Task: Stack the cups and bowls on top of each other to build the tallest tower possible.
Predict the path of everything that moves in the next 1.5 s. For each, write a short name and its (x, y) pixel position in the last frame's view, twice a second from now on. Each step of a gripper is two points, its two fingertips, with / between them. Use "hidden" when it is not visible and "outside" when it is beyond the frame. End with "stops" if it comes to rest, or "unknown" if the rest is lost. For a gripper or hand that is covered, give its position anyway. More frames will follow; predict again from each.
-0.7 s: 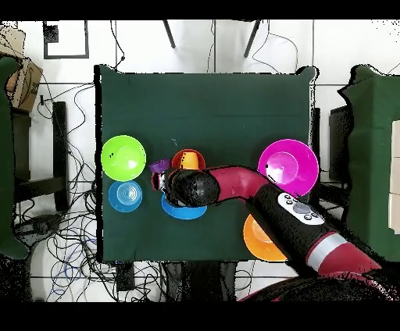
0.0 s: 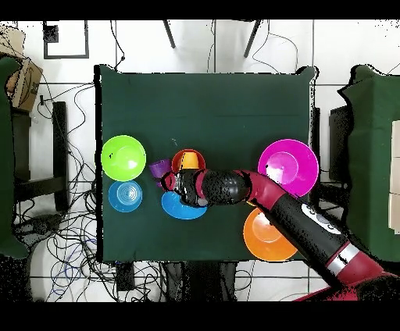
gripper: (157, 178)/(167, 179) (148, 180)/(157, 180) (152, 178)/(162, 176) (161, 165)/(173, 162)

